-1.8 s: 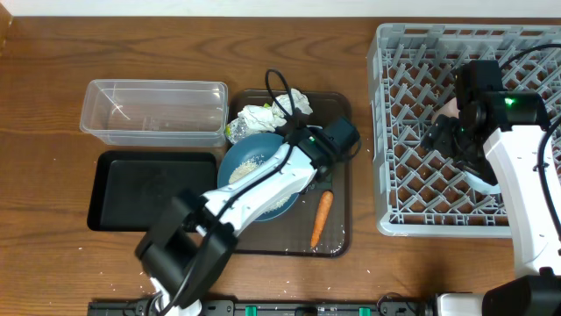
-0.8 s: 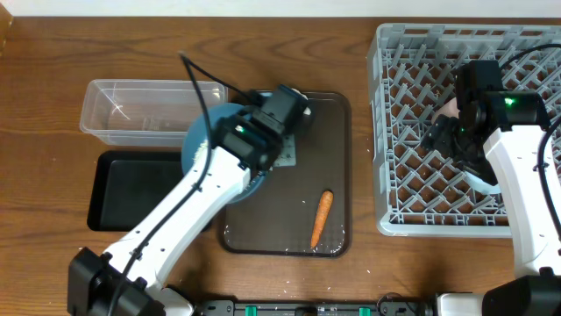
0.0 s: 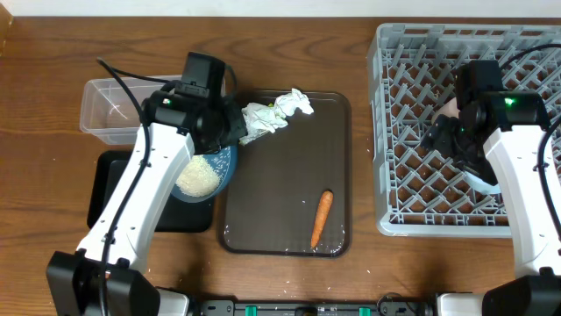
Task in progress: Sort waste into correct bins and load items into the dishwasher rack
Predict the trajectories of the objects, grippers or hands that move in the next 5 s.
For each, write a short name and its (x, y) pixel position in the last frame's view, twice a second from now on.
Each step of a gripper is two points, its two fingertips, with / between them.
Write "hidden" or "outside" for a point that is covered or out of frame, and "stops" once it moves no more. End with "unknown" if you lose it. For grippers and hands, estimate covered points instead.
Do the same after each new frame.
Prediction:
blue bowl: (193, 156) (186, 162) (178, 163) (181, 163) (184, 163) (177, 163) (172, 163) (167, 163) (164, 164) (161, 162) (167, 170)
white rice: (195, 175) (187, 179) (178, 181) (178, 183) (178, 184) (168, 194) (166, 199) stops
robot's left gripper: (234, 134)/(235, 134) (221, 135)/(222, 134) (209, 133)/(209, 132) (206, 138)/(207, 137) (199, 135)/(199, 135) (174, 133)/(174, 133) (164, 135)/(164, 134) (160, 137)/(160, 136) (154, 136)/(153, 135) (150, 139)/(150, 138) (152, 144)/(152, 143)

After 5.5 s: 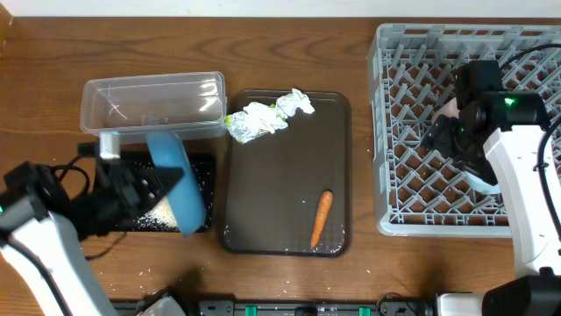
blue bowl: (177, 183) (165, 195) (219, 191) (276, 185) (274, 184) (269, 185) (271, 189) (271, 189) (271, 189) (269, 187) (267, 186)
robot's left gripper: (182, 175)/(183, 175) (190, 190)/(191, 190) (254, 196)/(255, 196) (309, 195)/(310, 196) (311, 187)/(312, 187) (308, 187)/(312, 188) (319, 200)/(333, 203) (326, 219)/(339, 223) (320, 209)/(333, 214) (317, 210)/(331, 216) (315, 211)/(335, 218)

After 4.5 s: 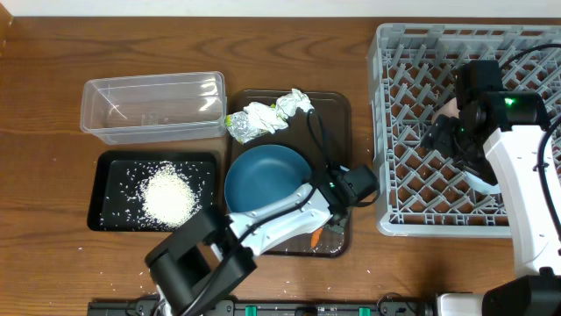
orange carrot: (322, 218) (322, 218) (317, 213) (300, 199) (202, 178) (158, 182) (154, 185) (154, 188) stops
robot's left gripper: (317, 211)/(331, 217) (315, 211)/(335, 219) (321, 215)/(329, 218) (319, 192)/(328, 194) (182, 161)/(190, 156) (144, 180)/(150, 175) (146, 184)/(154, 177) (145, 184)/(155, 175) (146, 189)/(158, 179) (141, 172)/(169, 146) (173, 167)/(203, 146)

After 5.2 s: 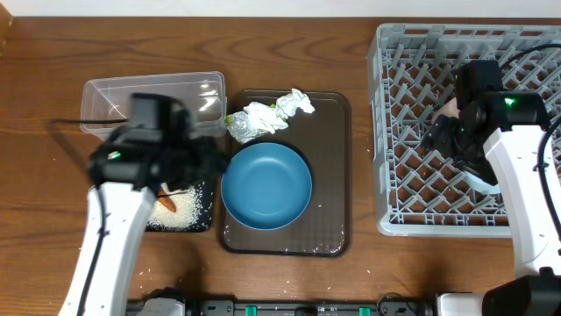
blue bowl: (266, 186) (266, 186) (277, 192) (294, 203) (297, 204) (297, 204) (297, 204) (297, 204) (297, 204) (299, 203) (303, 177)
robot's left gripper: (212, 169)/(231, 161) (279, 190)/(280, 190) (304, 211)/(305, 211) (327, 219)/(328, 219) (206, 174)/(236, 158) (123, 202)/(153, 165) stops
robot's right gripper: (437, 146)/(482, 171) (437, 146)/(482, 171) (437, 146)/(482, 171) (437, 146)/(482, 171) (437, 146)/(482, 171) (437, 146)/(482, 171) (412, 142)/(453, 169) (291, 165)/(330, 158) (244, 213)/(280, 193) (253, 225)/(269, 217) (253, 203)/(253, 203)

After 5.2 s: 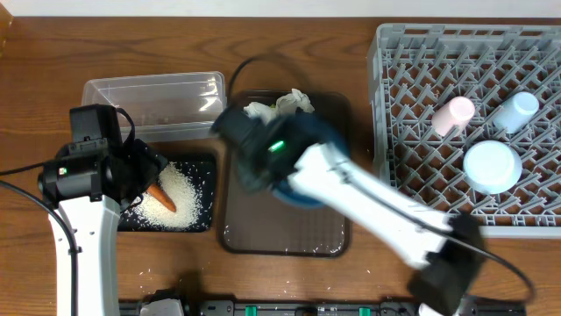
blue bowl: (304, 160) (415, 56) (426, 21) (443, 23) (461, 31) (472, 47) (472, 62) stops
robot's left gripper: (122, 203)/(152, 164) (122, 203)/(152, 164) (122, 203)/(152, 164) (122, 203)/(152, 164) (122, 203)/(152, 164) (122, 203)/(152, 164) (122, 203)/(152, 164) (122, 203)/(152, 164) (122, 203)/(152, 164) (122, 203)/(152, 164) (120, 189)/(149, 150)
robot's right gripper: (263, 166)/(263, 166) (397, 48)/(397, 48) (427, 4)/(427, 4) (444, 16)/(444, 16) (468, 32)/(468, 33) (494, 37)/(500, 61) (537, 5)/outside (396, 23)/(440, 26) (322, 70)/(366, 71) (451, 69)/(501, 87) (462, 70)/(512, 89)

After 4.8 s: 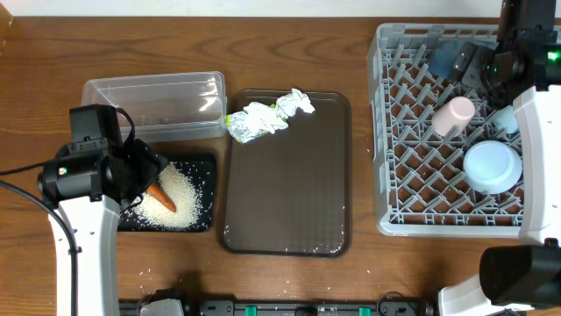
green foil wrapper: (252, 124) (252, 124) (252, 124) (252, 124) (252, 124) (253, 126) (256, 130) stops
robot's left gripper: (122, 203)/(152, 164) (129, 182)/(157, 144) (232, 139)/(268, 120) (257, 117)/(295, 108) (262, 122)/(289, 116) (270, 133)/(271, 132) (276, 141)/(277, 141) (278, 146)/(285, 144) (258, 136)/(283, 125) (262, 135)/(285, 121) (261, 133)/(284, 119)

